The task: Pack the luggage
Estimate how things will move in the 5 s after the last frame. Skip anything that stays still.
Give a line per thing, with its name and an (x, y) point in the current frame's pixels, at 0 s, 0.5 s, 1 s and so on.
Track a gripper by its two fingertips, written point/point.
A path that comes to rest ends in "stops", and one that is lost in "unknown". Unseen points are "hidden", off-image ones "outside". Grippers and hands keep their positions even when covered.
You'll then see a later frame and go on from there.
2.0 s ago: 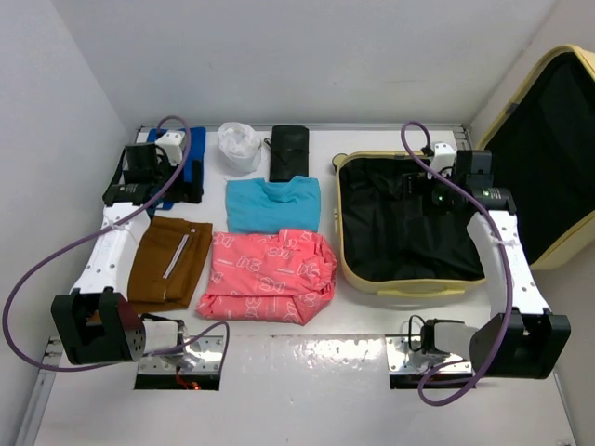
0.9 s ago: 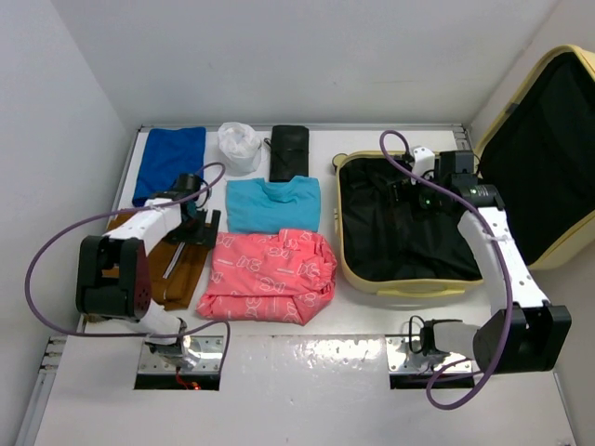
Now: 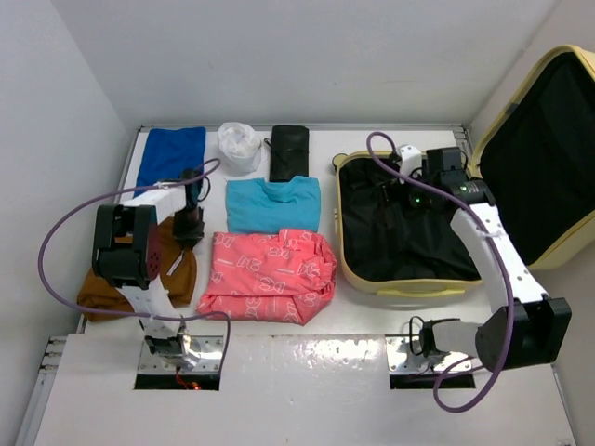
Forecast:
brown folded garment: (144, 265) (174, 222) (194, 203) (208, 181) (217, 185) (224, 188) (245, 190) (350, 185) (378, 217) (397, 235) (400, 239)
robot's left gripper: (190, 248)/(191, 248) (188, 187)/(191, 185) (191, 170)/(194, 168) (200, 150)/(203, 148) (207, 150)/(210, 148) (208, 150)/(210, 148) (183, 130)/(207, 110) (151, 95)/(176, 77) (163, 117)/(186, 100) (173, 147)/(195, 130) (190, 146)/(219, 139)
robot's right gripper: (375, 218)/(401, 206) (319, 208)/(342, 188) (252, 193)/(277, 167) (198, 173)/(227, 150) (196, 188)/(224, 168) (216, 172)/(216, 172) (244, 172)/(246, 171) (361, 170)/(363, 170) (413, 214)/(415, 215) (425, 242)/(427, 241) (430, 220)/(455, 220)

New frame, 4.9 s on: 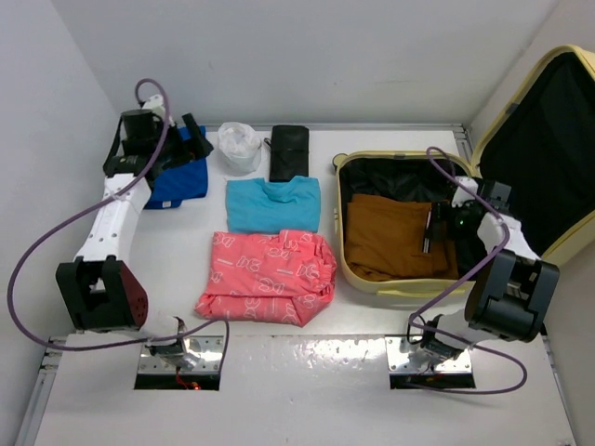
white drawstring bag: (240, 147) (240, 148) (244, 154) (245, 158) (243, 159) (240, 159) (235, 154) (239, 126) (282, 165) (284, 172) (332, 158)
robot's left gripper: (183, 154)/(212, 145) (208, 145)/(236, 139) (232, 147)/(240, 146) (248, 163)/(252, 163) (240, 148)/(257, 149) (214, 144)/(233, 139) (229, 153)/(229, 153) (236, 110)/(236, 110) (282, 147)/(282, 147) (290, 151)/(290, 151) (269, 136)/(289, 140)
robot's right gripper: (426, 233)/(449, 232) (423, 181)/(452, 180) (406, 176)/(432, 173) (363, 159)/(386, 157) (311, 168)/(336, 166) (317, 165)/(343, 163) (326, 164)/(351, 163) (319, 161)/(343, 159) (300, 155)/(320, 144) (302, 173)/(302, 173) (349, 145)/(349, 145)

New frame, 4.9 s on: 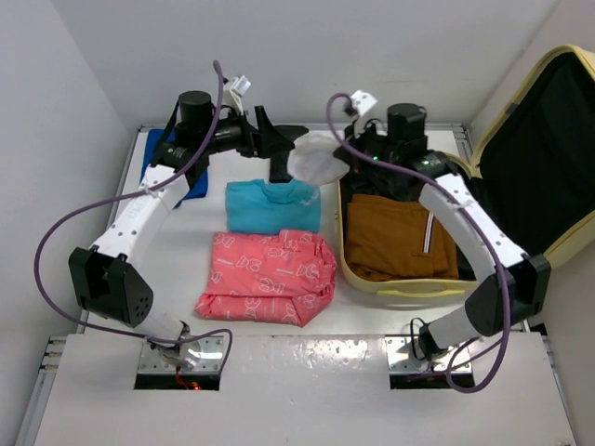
white drawstring bag: (318, 157) (393, 160) (426, 168) (434, 180) (441, 182) stops
pink patterned garment: (269, 277) (269, 277) (269, 277) (269, 277) (269, 277) (269, 277) (269, 277) (269, 277) (268, 277) (266, 274) (273, 265)
robot's left gripper: (274, 140)/(293, 144) (257, 132)/(279, 136) (252, 143)/(274, 144) (248, 148)/(271, 148) (231, 166)/(257, 165) (182, 204)/(209, 196) (181, 216)/(208, 209) (174, 217)/(203, 212) (185, 234)/(207, 227) (180, 233)/(201, 224) (179, 229)/(200, 220)
robot's right gripper: (336, 151)/(336, 151) (425, 146)/(425, 146) (437, 164)/(437, 164) (452, 178)/(459, 180) (443, 156)/(468, 157) (337, 256)/(350, 245) (314, 288)/(333, 278) (304, 282)/(330, 278) (306, 285)/(322, 283) (306, 279)/(307, 279) (304, 243)/(304, 242)

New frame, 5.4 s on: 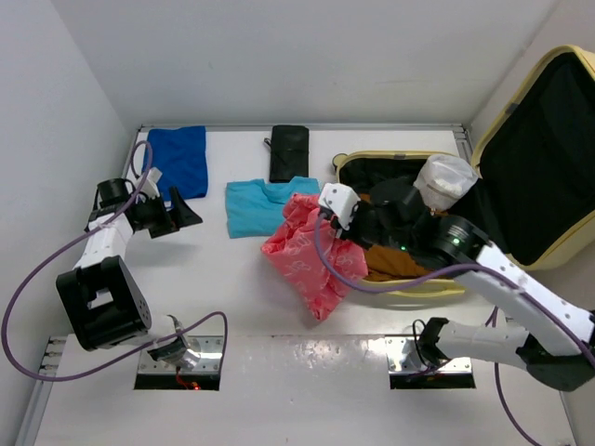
pink patterned garment: (315, 253) (357, 246) (388, 239) (401, 233) (414, 226) (414, 226) (413, 226) (408, 229) (395, 238) (401, 239) (410, 238)
robot's left gripper: (182, 228)/(203, 220) (191, 227)/(211, 219) (193, 226)/(213, 218) (195, 229)/(214, 220) (196, 229)/(216, 220) (198, 227)/(218, 219) (196, 227)/(218, 218) (196, 225)/(217, 217) (194, 221)/(216, 213) (196, 218)/(218, 211) (199, 214)/(221, 207)
robot's right gripper: (336, 223)/(337, 222) (397, 189)/(397, 188) (439, 177)/(440, 176) (452, 231)/(453, 232) (438, 217)/(462, 221) (380, 235)/(398, 225) (365, 261)/(384, 252) (373, 255)/(373, 255) (350, 261)/(350, 261) (379, 252)/(391, 246) (406, 273)/(416, 265)

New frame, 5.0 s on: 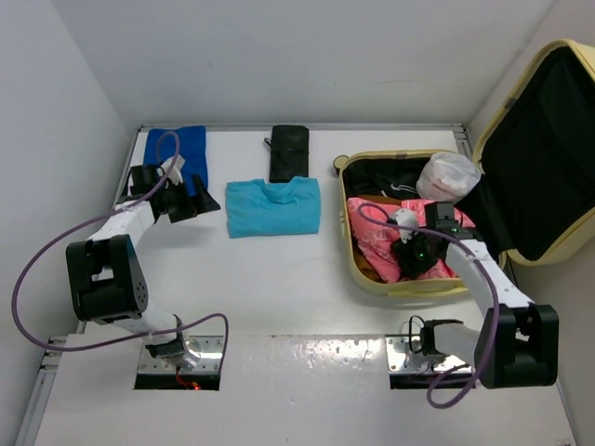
turquoise shirt: (273, 207) (273, 207) (273, 207) (273, 207) (273, 207) (274, 208) (277, 211) (306, 198) (380, 146) (392, 193) (390, 186)
robot's left gripper: (199, 214)/(220, 207) (208, 212)/(230, 207) (213, 207)/(237, 204) (224, 196)/(252, 195) (180, 186)/(207, 176) (157, 196)/(183, 183) (159, 201)/(183, 187) (164, 197)/(188, 184) (174, 193)/(198, 181) (161, 183)/(188, 170) (160, 162)/(187, 151)
robot's right gripper: (404, 273)/(414, 266) (416, 221)/(430, 213) (375, 256)/(379, 253) (357, 218)/(375, 204) (273, 217)/(292, 199) (256, 221)/(276, 203) (270, 219)/(270, 219) (291, 179)/(291, 179) (386, 140)/(386, 140) (381, 197)/(382, 196) (373, 182)/(392, 165)

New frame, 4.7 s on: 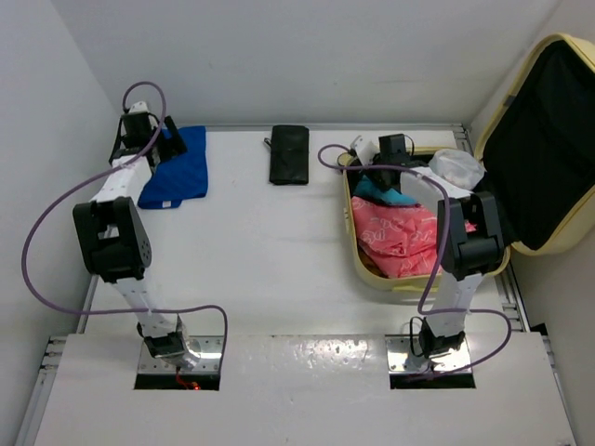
dark blue towel: (174, 166) (176, 167) (190, 180) (235, 194) (255, 209) (270, 214) (330, 197) (371, 191) (386, 193) stops
robot's left gripper: (156, 157)/(183, 146) (168, 174)/(193, 166) (194, 179)/(194, 179) (233, 173)/(233, 173) (257, 189)/(257, 189) (268, 195)/(268, 195) (244, 154)/(259, 167) (219, 148)/(246, 153) (244, 145)/(272, 142) (266, 160)/(291, 155) (288, 159)/(289, 159)
robot's right gripper: (379, 181)/(382, 178) (372, 177)/(397, 160) (339, 180)/(363, 161) (293, 204)/(309, 175) (262, 212)/(272, 179) (256, 208)/(259, 194) (306, 184)/(308, 180) (382, 173)/(385, 171) (363, 190)/(376, 182) (381, 167)/(407, 154) (386, 168)/(414, 155)

